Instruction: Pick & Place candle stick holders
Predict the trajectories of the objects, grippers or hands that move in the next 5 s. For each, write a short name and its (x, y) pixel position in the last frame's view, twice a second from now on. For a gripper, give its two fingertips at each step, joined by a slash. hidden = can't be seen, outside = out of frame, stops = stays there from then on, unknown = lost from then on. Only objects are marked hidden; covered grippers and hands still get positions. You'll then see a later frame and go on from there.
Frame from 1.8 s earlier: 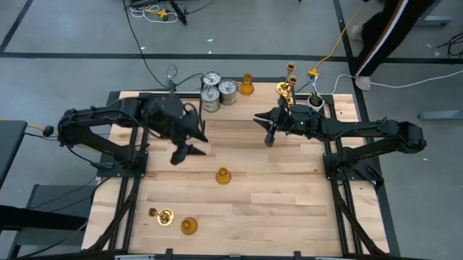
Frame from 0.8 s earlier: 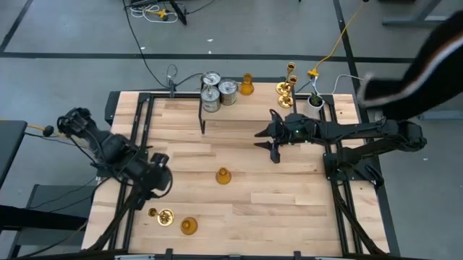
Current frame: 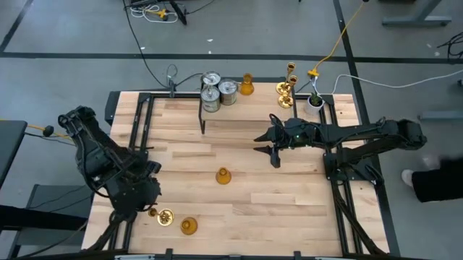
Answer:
gold candlestick holder: (161, 215) (161, 215) (161, 215) (161, 215) (161, 215) (161, 215) (161, 215) (161, 215) (161, 214) (164, 208) (174, 196)
robot's left gripper: (160, 197)/(156, 205) (164, 204)/(159, 214) (158, 210)/(148, 228) (159, 208)/(148, 226) (158, 207)/(149, 225) (158, 208)/(150, 223) (157, 210)/(151, 222) (156, 211)/(151, 220) (158, 210)/(153, 219) (159, 204)/(155, 213) (166, 191)/(162, 199)

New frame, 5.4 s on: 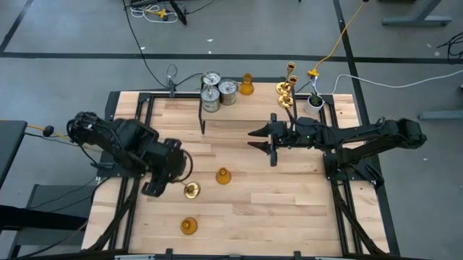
gold candlestick holder: (184, 185) (196, 165) (210, 153) (219, 147) stops
robot's left gripper: (177, 174)/(173, 183) (187, 153)/(184, 162) (200, 141)/(198, 150) (210, 134)/(208, 143) stops
robot's right gripper: (248, 143)/(248, 135) (248, 139)/(250, 128) (248, 133)/(251, 118) (232, 144)/(235, 130) (223, 152)/(225, 138) (221, 152)/(224, 139) (220, 149)/(222, 139) (220, 150)/(221, 143) (220, 147)/(220, 144) stops

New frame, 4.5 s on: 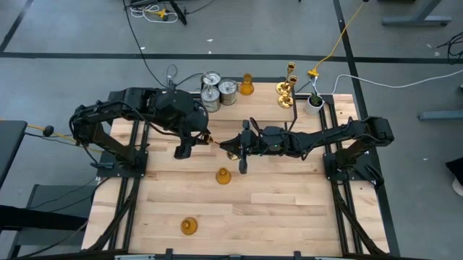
gold candlestick holder: (222, 147) (222, 146) (222, 146) (222, 146) (222, 146) (223, 146) (224, 143) (227, 139) (237, 126) (253, 110) (264, 106)
robot's left gripper: (210, 134)/(209, 143) (211, 134)/(209, 143) (211, 133)/(209, 142) (213, 131)/(212, 141) (214, 132)/(212, 141) (213, 132)/(211, 141) (213, 131)/(211, 142) (216, 128)/(214, 140) (219, 121)/(218, 133) stops
robot's right gripper: (220, 146)/(220, 144) (220, 146)/(220, 145) (220, 146)/(220, 143) (219, 150)/(220, 139) (219, 147)/(220, 140) (220, 144)/(220, 142) (220, 145)/(220, 144) (223, 139)/(223, 138) (234, 126)/(234, 126) (251, 106)/(251, 106) (263, 101)/(264, 101)

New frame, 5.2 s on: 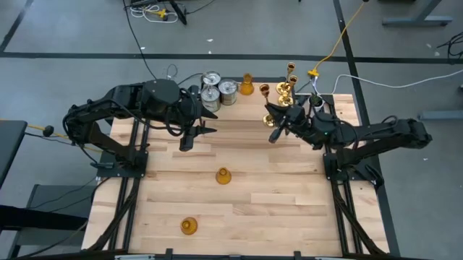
gold candlestick holder: (268, 106) (276, 103) (282, 100) (284, 102) stops
robot's right gripper: (266, 104)/(266, 104) (273, 102)/(273, 102) (281, 98)/(281, 97) (282, 101)/(282, 101) (284, 99)/(285, 98) (284, 98)/(284, 98) (283, 99)/(285, 98) (282, 100)/(285, 98) (281, 99)/(290, 95) (282, 98)/(292, 92) (284, 100)/(295, 94)

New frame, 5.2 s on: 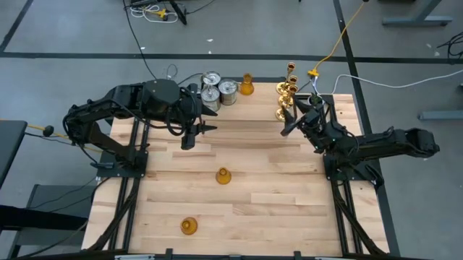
robot's left gripper: (217, 115)/(217, 127) (217, 115)/(217, 127) (218, 108)/(219, 120) (218, 99)/(219, 111) stops
robot's right gripper: (282, 105)/(293, 98) (276, 119)/(284, 112) (279, 117)/(279, 117) (279, 113)/(280, 113) (281, 110)/(281, 110) (286, 107)/(286, 107) (279, 110)/(279, 110) (268, 125)/(268, 125) (266, 130)/(266, 130) (279, 141)/(279, 141) (285, 149)/(285, 149)

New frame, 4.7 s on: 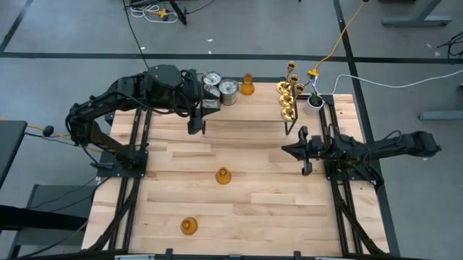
robot's right gripper: (282, 147)/(282, 147) (284, 150)/(284, 150) (287, 149)/(287, 149) (289, 150)/(289, 150) (291, 150)/(291, 150) (291, 151)/(291, 151) (294, 134)/(294, 134) (312, 115)/(313, 114) (306, 119)/(306, 118) (293, 137)/(293, 137) (292, 148)/(292, 147)

